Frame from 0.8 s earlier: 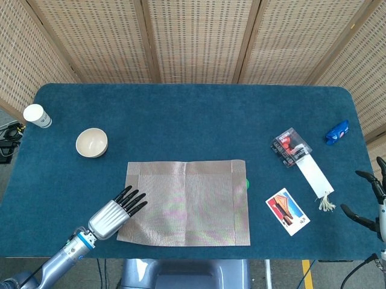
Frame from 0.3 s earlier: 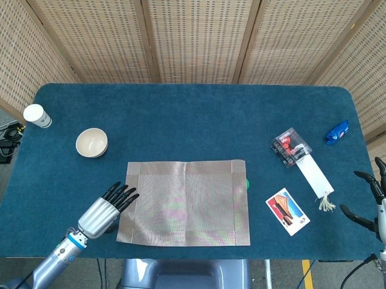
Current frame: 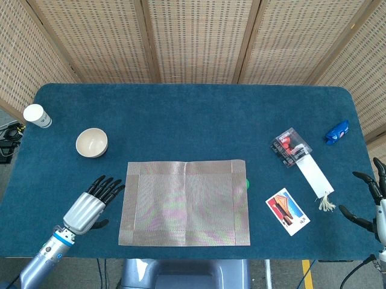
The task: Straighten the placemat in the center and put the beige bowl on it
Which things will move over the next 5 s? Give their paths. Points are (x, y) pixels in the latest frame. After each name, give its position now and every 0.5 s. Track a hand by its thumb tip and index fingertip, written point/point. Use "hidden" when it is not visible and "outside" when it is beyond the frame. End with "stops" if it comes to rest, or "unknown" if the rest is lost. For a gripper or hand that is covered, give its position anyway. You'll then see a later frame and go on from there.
beige bowl: (92, 143) (92, 143) (92, 143) (92, 143) (92, 143) (92, 143) (93, 144) (106, 145) (147, 169) (176, 187) (186, 194)
left robot hand: (108, 221)/(125, 186) (85, 205)/(89, 166) (73, 181)/(75, 152) (78, 169)/(81, 150) (87, 164)/(89, 152) (89, 160)/(91, 154) (87, 160)/(88, 156) (97, 162)/(99, 157) (135, 184)/(137, 179) (162, 200)/(164, 196) (172, 206)/(174, 202)

